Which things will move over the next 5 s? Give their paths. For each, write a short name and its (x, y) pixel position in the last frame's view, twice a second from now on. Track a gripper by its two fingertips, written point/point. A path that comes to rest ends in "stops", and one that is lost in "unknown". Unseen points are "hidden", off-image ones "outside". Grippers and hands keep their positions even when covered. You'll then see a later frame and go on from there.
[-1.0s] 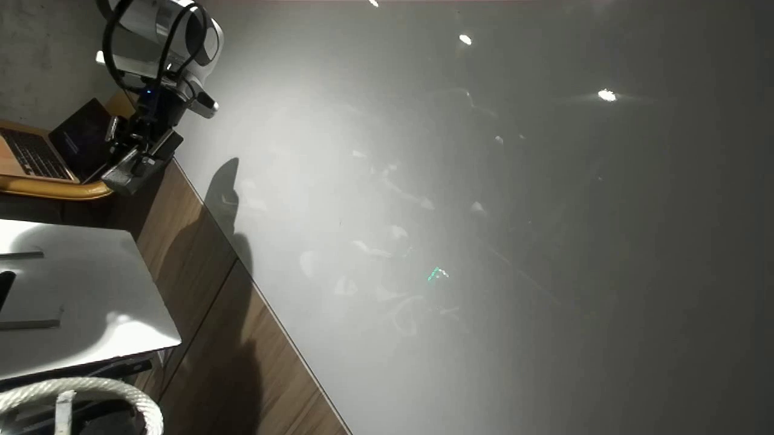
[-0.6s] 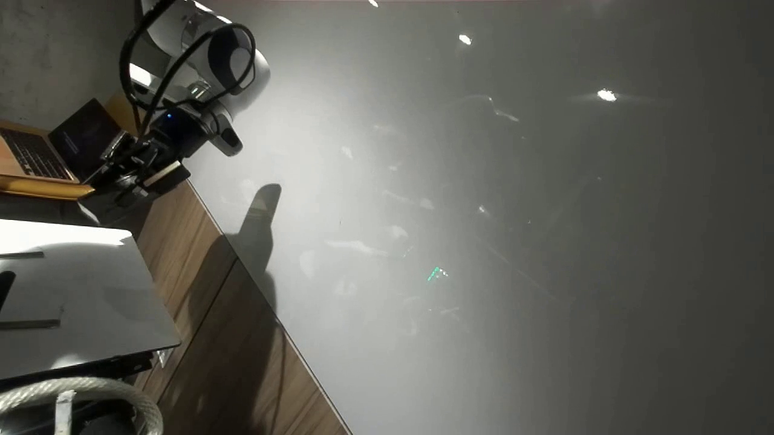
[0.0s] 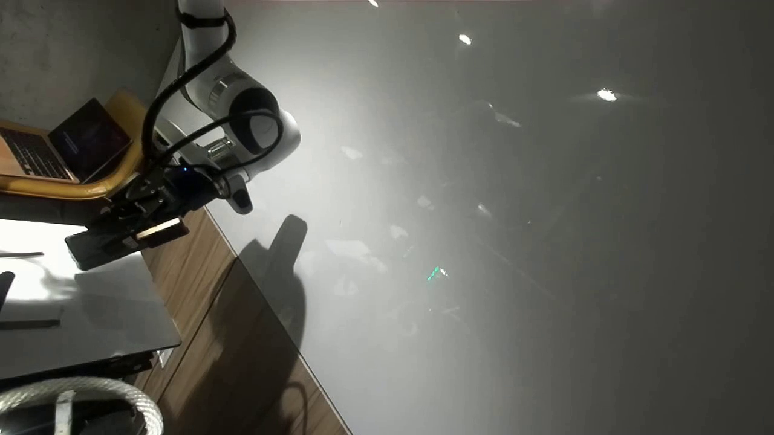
black whiteboard eraser: (116, 239) (127, 252) (138, 264) (135, 267) (134, 268) stops
gripper: (105, 253)/(90, 232) (126, 261)/(112, 242) (126, 277)/(114, 258) (123, 278)/(111, 258) (122, 279)/(110, 259) (140, 283)/(119, 251) (171, 260)/(145, 233) (202, 205)/(172, 184) (212, 169)/(183, 150) (195, 160)/(166, 140) (195, 161)/(166, 142)

